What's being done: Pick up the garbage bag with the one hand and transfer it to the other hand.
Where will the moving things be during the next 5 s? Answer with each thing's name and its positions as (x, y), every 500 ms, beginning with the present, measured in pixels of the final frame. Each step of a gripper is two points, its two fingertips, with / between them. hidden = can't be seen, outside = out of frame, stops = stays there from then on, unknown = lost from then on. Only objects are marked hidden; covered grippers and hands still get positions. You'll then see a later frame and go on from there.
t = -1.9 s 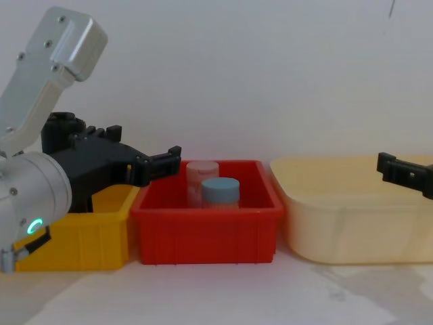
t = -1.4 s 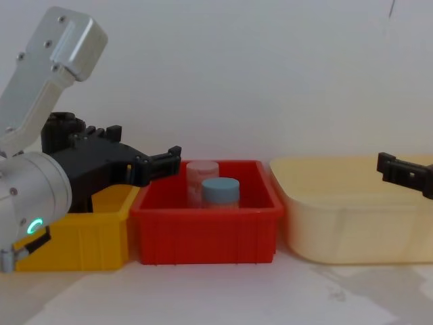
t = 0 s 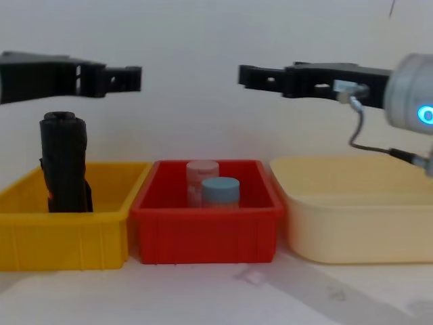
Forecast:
left gripper: (139, 79)/(88, 73) (119, 100)/(63, 93) (100, 121)/(38, 113) (75, 140)/(15, 128) (62, 151)/(6, 137) (70, 154)/(17, 142) (78, 155)/(28, 146) (84, 152)/(37, 144) (89, 149)/(47, 142) (93, 147)/(55, 140) (93, 146)/(62, 141)
right gripper: (242, 76)/(298, 72) (220, 90)/(274, 83) (199, 104)/(251, 94) (196, 114)/(247, 103) (203, 119)/(253, 109) (204, 120)/(253, 111) (205, 120)/(254, 113) (208, 120)/(257, 113) (211, 120)/(261, 113) (212, 123)/(261, 116) (203, 137)/(251, 129)

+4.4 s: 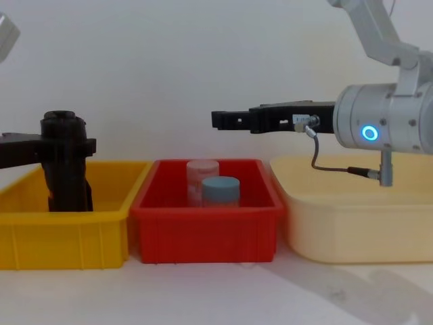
black garbage bag roll: (66, 177) (67, 177) (67, 177) (68, 177) (68, 177) (68, 177) (68, 177) (68, 177) (75, 160) (121, 87) (162, 49)
jar with blue lid: (221, 212) (221, 212) (221, 212) (221, 212) (221, 212) (221, 212) (219, 211) (219, 211) (220, 198) (237, 121) (300, 62)
left gripper: (93, 147)/(54, 140) (93, 146)/(60, 141) (93, 146)/(67, 142) (93, 146)/(73, 142) (93, 146)/(73, 142) (93, 146)/(73, 142) (93, 146)/(73, 142) (93, 146)/(73, 142) (101, 125)/(83, 122) (146, 53)/(129, 52) (187, 12)/(172, 14)
right gripper: (214, 120)/(263, 113) (205, 135)/(253, 126) (196, 149)/(243, 140) (187, 164)/(233, 153) (193, 180)/(238, 165) (195, 193)/(237, 178) (199, 196)/(226, 184) (201, 196)/(221, 186) (202, 183)/(223, 174) (224, 101)/(244, 96) (288, 41)/(306, 38)

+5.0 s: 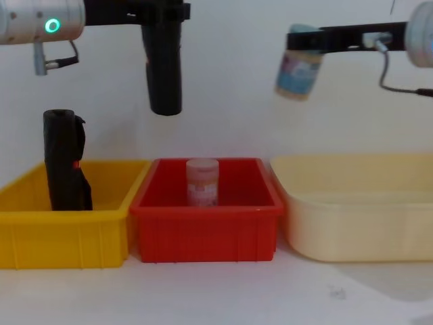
black garbage bag roll: (162, 49) (191, 60) (225, 49) (235, 45) (244, 42) stops
jar with blue lid: (300, 62) (378, 70) (423, 106) hidden hidden (352, 219) stops
left gripper: (187, 12)/(172, 14) (214, 25)/(199, 26) (244, 13)/(229, 16) (253, 7)/(238, 11) (262, 2)/(247, 6) stops
right gripper: (288, 41)/(306, 38) (364, 53)/(382, 49) (408, 92)/(427, 87) (405, 98)/(430, 92) (403, 104)/(432, 96) (350, 88)/(396, 75) (297, 83)/(351, 63) (253, 82)/(311, 56) (242, 91)/(295, 64) (233, 94)/(277, 71) (225, 93)/(262, 73)

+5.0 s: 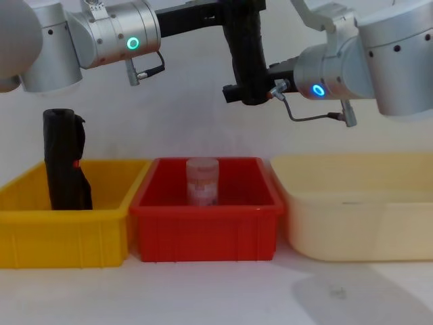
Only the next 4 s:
black garbage bag roll: (246, 42) (246, 42) (246, 41) (247, 40) (265, 38) (295, 34) (363, 47) (386, 100) (409, 153)
right gripper: (225, 93)/(262, 73) (229, 89)/(257, 74) (234, 86)/(254, 75) (237, 85)/(253, 76) (254, 82)/(271, 74) (283, 79)/(300, 70) (352, 93)/(370, 85) (364, 90)/(399, 78) (376, 87)/(427, 72)

